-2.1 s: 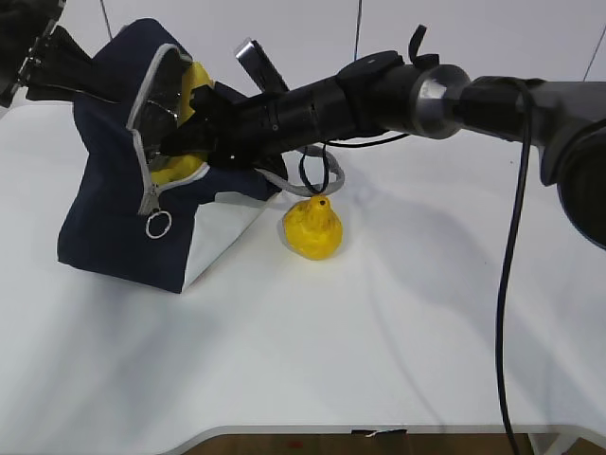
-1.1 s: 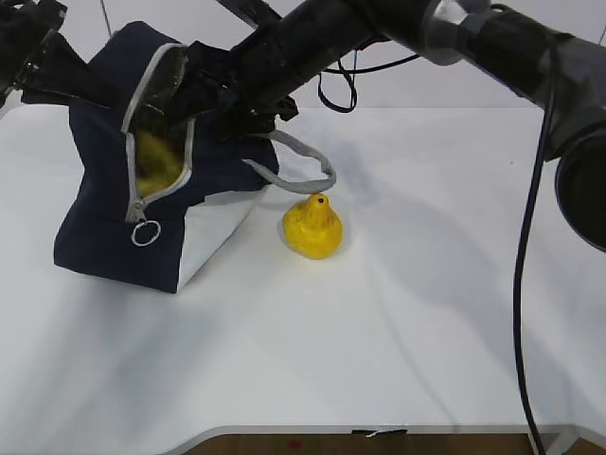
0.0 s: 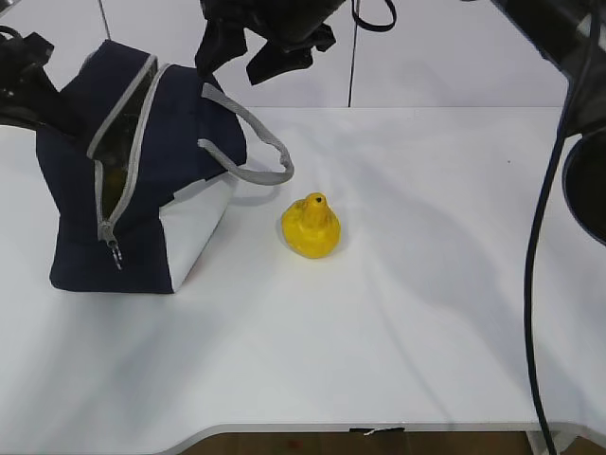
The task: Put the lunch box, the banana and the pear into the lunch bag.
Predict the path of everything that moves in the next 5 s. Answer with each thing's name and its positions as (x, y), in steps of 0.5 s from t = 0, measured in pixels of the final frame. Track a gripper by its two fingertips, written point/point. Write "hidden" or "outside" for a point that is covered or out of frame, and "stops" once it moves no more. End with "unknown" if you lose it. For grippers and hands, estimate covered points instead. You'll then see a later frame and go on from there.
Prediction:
yellow pear: (312, 227) (312, 227) (312, 227) (312, 227) (312, 227) (312, 227) (312, 227) (314, 227) (314, 206) (289, 165) (220, 139)
robot's left gripper: (77, 130)/(78, 130) (63, 134)/(64, 133) (63, 139)/(64, 138) (62, 142)/(64, 141) (62, 142)/(64, 142) (62, 143)/(63, 142) (59, 146)/(60, 145) (59, 146)/(60, 145) (59, 146)/(60, 145) (58, 146)/(60, 145) (70, 134)/(72, 133)
robot's right gripper: (205, 69)/(250, 77) (280, 56)/(318, 49) (318, 127)/(355, 119) (319, 138)/(354, 129) (302, 170)/(342, 160) (301, 197)/(341, 186) (302, 212)/(340, 201) (309, 210)/(333, 203) (312, 208)/(331, 203) (311, 120)/(334, 116) (175, 65)/(199, 78)

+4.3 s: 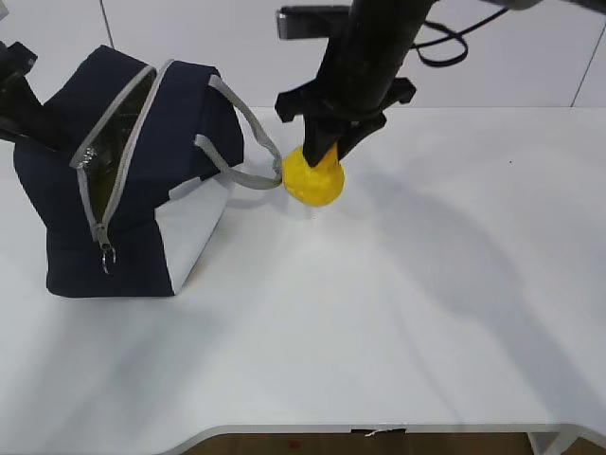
navy and white lunch bag: (131, 174) (133, 173) (135, 171) (136, 171) (138, 169) (138, 169) (138, 169) (138, 169) (137, 169) (158, 163) (253, 164)
yellow pear: (313, 174) (245, 148) (177, 123) (140, 117) (139, 146) (138, 163) (138, 163) (139, 163) (141, 164) (164, 160) (254, 161)
robot's left gripper: (58, 146)/(60, 145) (63, 143)/(64, 142) (78, 125)/(79, 124) (82, 120)/(84, 119) (82, 120)/(84, 119) (82, 120)/(84, 119) (82, 120)/(84, 119) (82, 120)/(83, 119) (82, 120)/(83, 119) (99, 99)/(100, 97) (204, 110)/(205, 109)
robot's right gripper: (312, 163)/(333, 158) (221, 72)/(245, 81) (169, 86)/(190, 97) (152, 90)/(178, 107) (142, 59)/(184, 83) (211, 82)/(250, 87) (204, 101)/(242, 106) (194, 118)/(230, 123) (212, 127)/(214, 127) (238, 120)/(239, 120) (315, 77)/(315, 76)

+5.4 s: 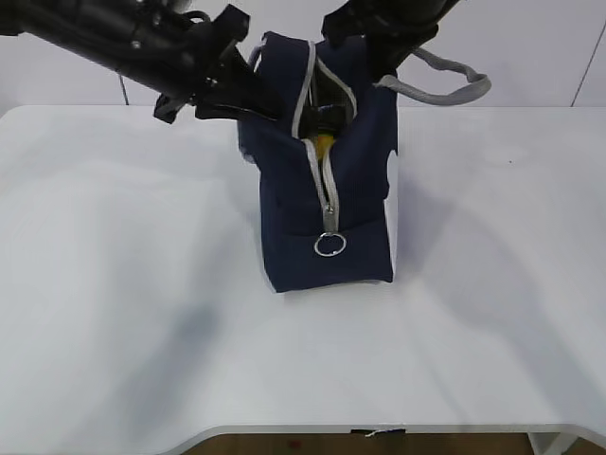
navy and white lunch bag: (326, 161) (344, 163) (362, 165) stops
yellow pear: (322, 159) (327, 155) (331, 150) hidden hidden hidden hidden hidden hidden hidden hidden
robot's left gripper: (279, 111)/(281, 110) (307, 127)/(308, 126) (303, 137)/(320, 122) (295, 128)/(326, 99) (209, 88)/(232, 62) (101, 90)/(132, 86) (79, 76)/(110, 73) stops
robot's right gripper: (377, 69)/(378, 69) (396, 73)/(399, 72) (374, 76)/(407, 64) (390, 17)/(428, 6) outside (424, 88)/(464, 84) (417, 114)/(455, 109) (448, 183)/(482, 169) (470, 233)/(505, 219) (408, 237)/(436, 217) (372, 277)/(396, 258)

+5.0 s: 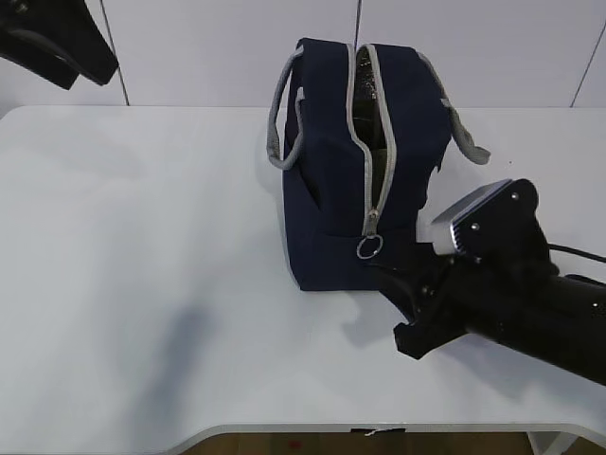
robot's right gripper: (374, 275)/(398, 256) (350, 265)/(373, 248) (352, 260)/(375, 244) (348, 256)/(371, 240) (355, 250)/(373, 239) (357, 248)/(372, 239) (363, 244)/(366, 242) (365, 249)/(368, 247) (366, 249)/(367, 249) (371, 243)/(372, 243) (380, 220)/(381, 220)

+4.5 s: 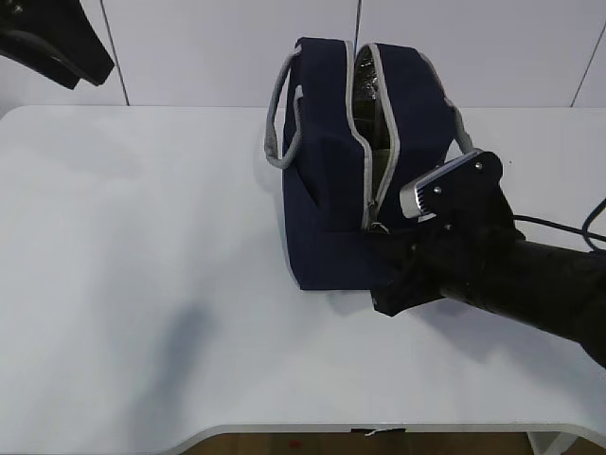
navy and white lunch bag: (362, 161) (363, 155) (364, 149) (365, 142) (362, 147) (358, 153) (354, 157) (350, 161) (344, 169) (337, 175) (328, 179)
robot's left gripper: (81, 77)/(106, 74) (81, 77)/(106, 74) (82, 77)/(105, 74) (89, 153)/(112, 151) (188, 179)/(215, 186) (255, 165)/(282, 176) (284, 159)/(312, 170) (307, 169)/(313, 171) (293, 186)/(293, 186) (285, 198)/(285, 198) (271, 194)/(271, 194)
robot's right gripper: (372, 242)/(372, 242) (381, 219)/(381, 219) (391, 136)/(392, 136) (405, 59)/(405, 58) (392, 82)/(393, 82) (382, 77)/(382, 77) (370, 77)/(371, 77) (363, 78)/(364, 78) (359, 68)/(360, 68) (353, 62)/(354, 62) (348, 18)/(348, 18)

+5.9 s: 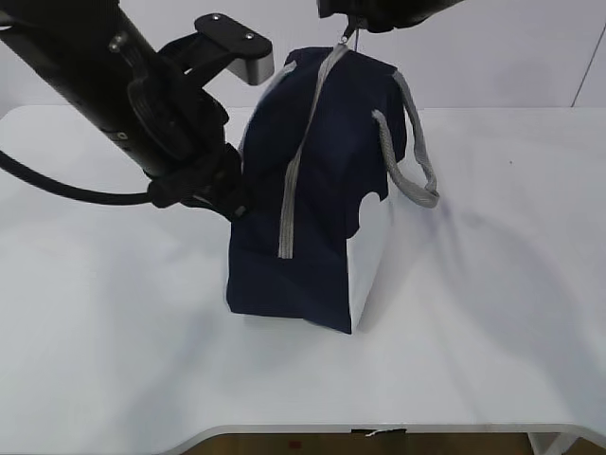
navy and white lunch bag: (314, 188) (310, 191) (306, 194) (302, 198) (295, 203) (295, 205) (295, 208) (285, 211) (267, 214) (255, 217) (254, 219)
robot's left gripper: (248, 210)/(248, 210) (243, 210)/(243, 210) (234, 210)/(234, 210) (220, 179)/(243, 197) (219, 71)/(259, 88) (237, 76)/(274, 79) (263, 126)/(292, 128) (274, 140)/(276, 141) (247, 129)/(248, 129) (234, 117)/(234, 117) (233, 121)/(233, 121)
robot's right gripper: (360, 15)/(360, 15) (359, 41)/(360, 41) (365, 63)/(366, 63) (362, 52)/(363, 52) (359, 57)/(359, 57) (358, 59)/(359, 59) (358, 60)/(359, 60) (359, 60)/(360, 60) (354, 101)/(355, 101) (352, 131)/(353, 131) (349, 140)/(350, 141)

